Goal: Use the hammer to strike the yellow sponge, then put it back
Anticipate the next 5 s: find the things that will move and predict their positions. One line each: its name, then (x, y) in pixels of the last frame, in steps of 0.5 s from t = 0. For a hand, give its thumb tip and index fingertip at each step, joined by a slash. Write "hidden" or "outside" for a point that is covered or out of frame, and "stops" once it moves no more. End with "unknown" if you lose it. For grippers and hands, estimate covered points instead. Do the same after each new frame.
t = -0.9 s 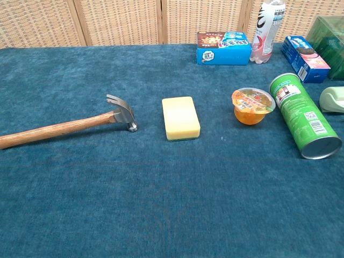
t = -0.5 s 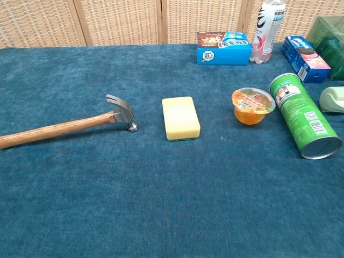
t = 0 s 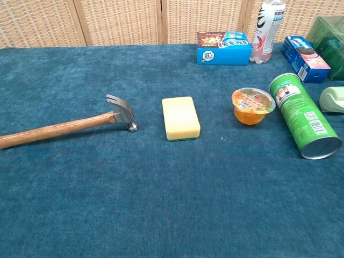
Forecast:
claw hammer with wooden handle: (73, 126) (73, 126) (73, 126) (73, 122) (74, 102) (80, 77) (103, 65) (123, 75) (114, 88) (107, 60) (109, 90)
five-fingered robot hand: outside (45, 112)/(60, 89) (77, 126)/(91, 103) (95, 131)/(108, 116) (96, 118)/(110, 106) (102, 97)/(120, 85) (126, 87)/(145, 78) (146, 98)/(164, 91) (139, 112)/(155, 104) (135, 82)/(154, 69) (135, 113)/(152, 103)

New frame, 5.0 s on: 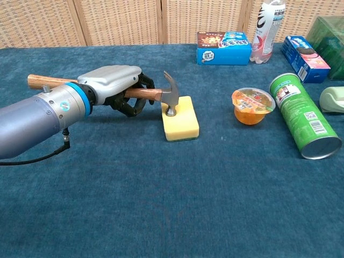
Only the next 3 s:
claw hammer with wooden handle: (109, 90) (101, 54) (51, 67) (16, 90) (28, 107) (57, 112) (59, 112)
five-fingered robot hand: (135, 113)/(152, 103) (129, 73)/(146, 54) (75, 85)/(95, 69) (38, 108)/(56, 96) (52, 123)/(67, 105) (77, 127)/(88, 71) (25, 118)/(33, 54)

